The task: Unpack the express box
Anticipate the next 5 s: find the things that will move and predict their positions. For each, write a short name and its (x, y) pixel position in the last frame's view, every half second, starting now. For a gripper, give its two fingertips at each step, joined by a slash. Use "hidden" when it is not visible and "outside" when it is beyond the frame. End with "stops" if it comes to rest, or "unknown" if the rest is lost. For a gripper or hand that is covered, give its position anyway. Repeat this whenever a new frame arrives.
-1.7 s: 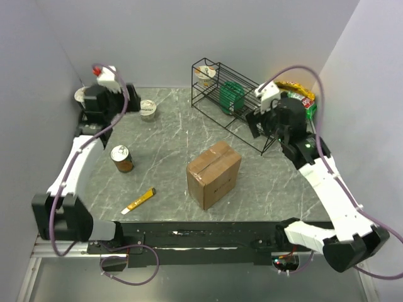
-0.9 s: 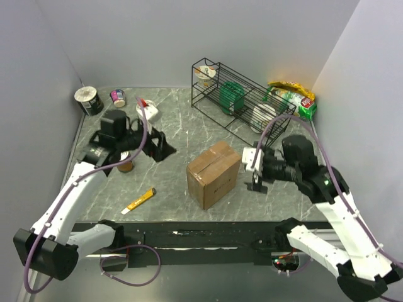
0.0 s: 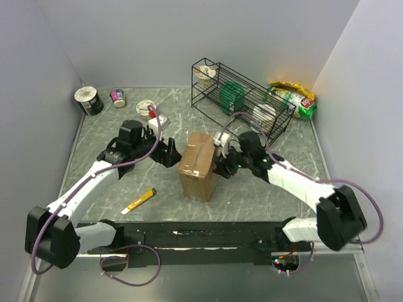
brown cardboard box: (199, 166) (189, 159) (184, 156) stops
yellow utility knife: (139, 201) (139, 201) (139, 201) (139, 201) (137, 199) (134, 197) (147, 180) (162, 168) (170, 162) (175, 153) (182, 147)
robot's left gripper: (168, 147)/(182, 157) (156, 154)/(171, 167) (146, 168)/(157, 185) (141, 186)/(150, 202) (141, 189)/(148, 200) (141, 193)/(141, 194) (149, 178)/(149, 179) (165, 165)/(165, 165) (172, 158)/(172, 158) (174, 154)/(174, 155) (169, 153)/(175, 165)
robot's right gripper: (213, 171)/(218, 162) (183, 137)/(189, 127) (214, 117)/(227, 106) (218, 145)/(229, 132) (218, 152)/(229, 139) (219, 153)/(229, 140) (218, 154)/(226, 138) (197, 165)/(197, 144) (181, 157)/(180, 141) (180, 150)/(180, 150) (203, 131)/(203, 131)

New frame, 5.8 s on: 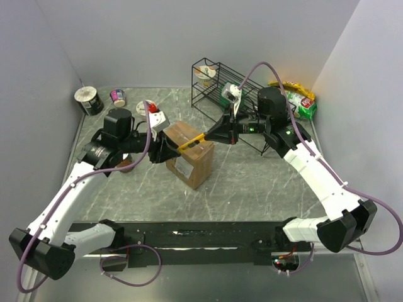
yellow utility knife: (192, 142) (192, 141) (191, 147) (189, 147) (188, 145) (191, 136) (201, 114) (209, 109) (213, 104) (218, 96) (220, 95)
robot's left gripper: (178, 147)/(181, 153) (182, 151)/(182, 151) (176, 153)/(176, 153) (176, 152)/(176, 152) (177, 151)/(177, 151) (177, 150)/(177, 151) (151, 128)/(167, 144) (155, 132)/(169, 137) (169, 166)/(169, 166) (195, 180)/(195, 180) (192, 169)/(194, 176)
robot's right gripper: (205, 136)/(205, 135) (204, 135)/(204, 134) (209, 147)/(211, 133) (193, 152)/(193, 135) (187, 151)/(187, 139) (187, 145)/(187, 144) (202, 106)/(204, 104) (204, 107)/(206, 106) (205, 104)/(207, 102) (214, 93)/(217, 92) (217, 95)/(218, 93)

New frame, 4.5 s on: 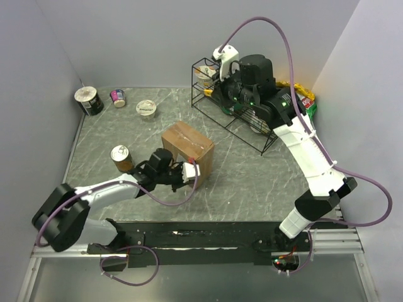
brown cardboard box: (188, 155) (189, 151) (190, 151) (190, 151) (190, 151) (191, 150) (190, 151) (192, 151) (194, 151) (198, 152) (201, 153)
yellow utility knife: (218, 96) (220, 95) (212, 85) (196, 97) (188, 111) (186, 111) (186, 112) (187, 114) (192, 111) (200, 104) (208, 98)
robot's left gripper: (194, 181)/(194, 181) (195, 172)/(196, 178) (155, 124)/(169, 137) (141, 121)/(151, 119) (158, 130)/(166, 130) (165, 132)/(170, 131) (166, 133)/(169, 132) (167, 131)/(171, 131) (162, 137)/(171, 140) (161, 149)/(169, 160) (174, 153)/(179, 166)
robot's right gripper: (213, 93)/(215, 92) (217, 95)/(219, 93) (209, 86)/(211, 83) (194, 96)/(196, 94) (186, 113)/(187, 111) (183, 114)/(184, 112) (183, 114)/(184, 113) (183, 116)/(185, 115) (191, 107)/(193, 106) (204, 95)/(206, 94) (208, 93)/(211, 92)

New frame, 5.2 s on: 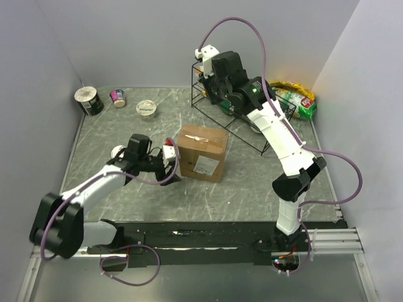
yellow utility knife: (212, 95) (214, 95) (214, 94) (207, 100) (201, 114) (198, 120) (197, 122) (196, 123) (196, 125) stops
robot's left gripper: (178, 165)/(181, 179) (165, 148)/(177, 162) (162, 123)/(170, 128) (177, 140)/(183, 140) (180, 143)/(184, 140) stops
robot's right gripper: (208, 94)/(210, 92) (214, 102)/(216, 100) (210, 93)/(212, 91) (208, 95)/(210, 93) (199, 119)/(200, 117) (195, 124)/(196, 122) (194, 125)/(195, 123) (192, 127)/(194, 125) stops

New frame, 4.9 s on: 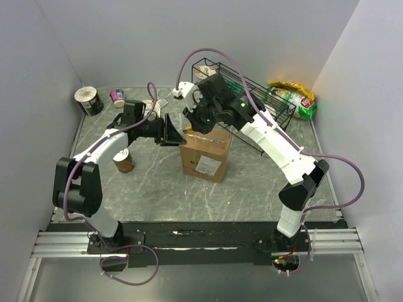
yellow utility knife: (197, 126) (198, 128) (198, 129) (201, 131) (205, 132) (211, 133) (215, 129) (215, 122) (203, 121) (202, 126) (201, 128)
robot's right gripper: (194, 129)/(195, 127) (195, 129)/(196, 127) (197, 132)/(199, 129) (202, 134)/(204, 132) (208, 135)/(209, 133) (213, 137)/(214, 135) (220, 135)/(221, 133) (215, 120)/(216, 118) (205, 125)/(206, 123) (204, 131)/(205, 129) (203, 134)/(204, 131)

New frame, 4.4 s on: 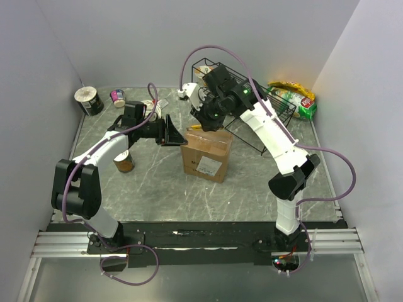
yellow utility knife: (202, 126) (202, 128) (201, 129) (201, 129) (202, 129) (204, 131) (208, 131) (217, 135) (220, 137) (230, 141) (241, 143)
robot's right gripper: (204, 130)/(205, 127) (203, 134)/(204, 131) (203, 133)/(204, 131) (205, 132)/(206, 129) (205, 132)/(206, 130) (206, 134)/(207, 131) (211, 136)/(212, 133) (220, 138)/(221, 136) (224, 141)/(225, 139) (234, 146)/(235, 143) (247, 148)/(248, 146)

